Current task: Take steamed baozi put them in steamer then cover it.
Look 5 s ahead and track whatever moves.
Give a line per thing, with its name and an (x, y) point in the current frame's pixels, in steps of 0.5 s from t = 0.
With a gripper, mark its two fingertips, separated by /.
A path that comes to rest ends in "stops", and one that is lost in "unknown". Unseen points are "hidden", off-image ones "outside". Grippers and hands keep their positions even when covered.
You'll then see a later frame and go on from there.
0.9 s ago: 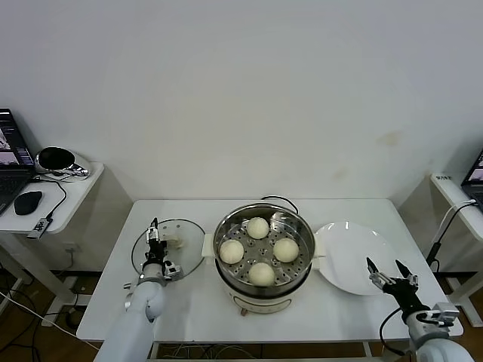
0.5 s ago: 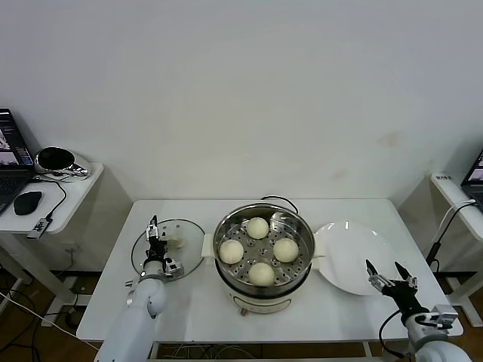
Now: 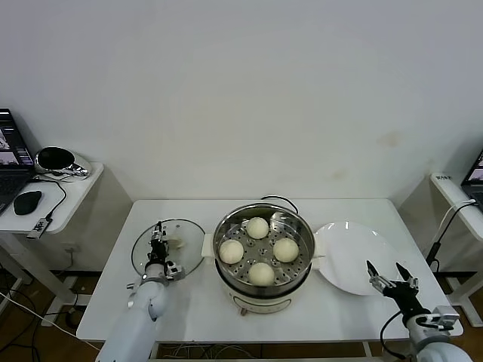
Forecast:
glass lid with cream handle: (170, 250) (167, 250) (150, 250) (122, 240) (150, 237) (200, 237) (250, 238) (269, 239) (266, 241) stops
left gripper: (160, 221)/(163, 241) (160, 227)/(162, 239) (141, 226)/(143, 237) (111, 213)/(114, 223) (137, 207)/(140, 217) (188, 204)/(189, 215) (241, 205)/(242, 216) (261, 207)/(262, 218) (260, 208)/(261, 219) stops

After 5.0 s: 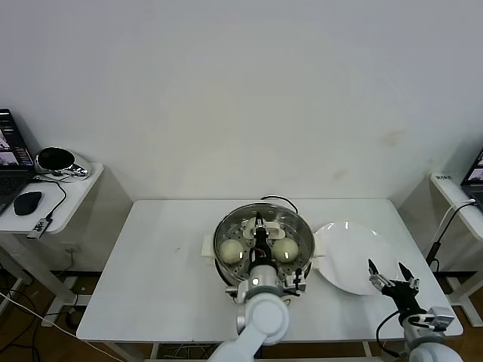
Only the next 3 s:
left gripper: (258, 211)/(259, 222) (258, 213)/(259, 223) (257, 211)/(258, 227) (257, 207)/(257, 240) (237, 201)/(240, 238) (188, 229)/(209, 250) (149, 252)/(183, 260)
right gripper: (369, 259)/(399, 262) (368, 258)/(398, 262) (367, 257)/(397, 261) (366, 258)/(396, 261) (363, 260)/(394, 263) (351, 269)/(382, 269) (341, 275)/(372, 275)

